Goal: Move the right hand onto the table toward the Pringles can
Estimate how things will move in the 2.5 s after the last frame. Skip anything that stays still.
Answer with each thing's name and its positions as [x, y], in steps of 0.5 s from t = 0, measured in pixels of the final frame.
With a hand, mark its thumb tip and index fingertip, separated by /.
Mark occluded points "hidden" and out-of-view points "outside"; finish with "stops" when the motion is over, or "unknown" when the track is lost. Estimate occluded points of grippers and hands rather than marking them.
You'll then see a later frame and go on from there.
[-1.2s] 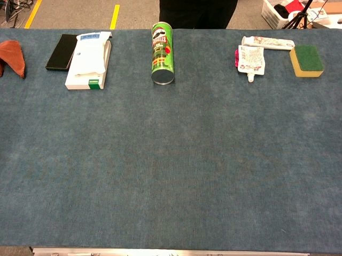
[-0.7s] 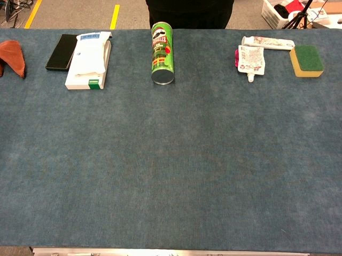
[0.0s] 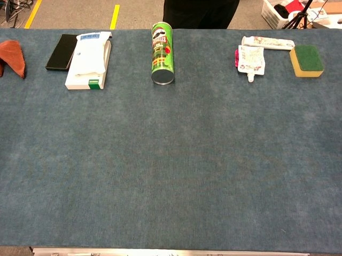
right robot hand: outside [325, 125]/[341, 90] [314, 124]/[317, 98] [304, 119]/[288, 111] [298, 110]/[259, 126] [297, 112]/[259, 127]

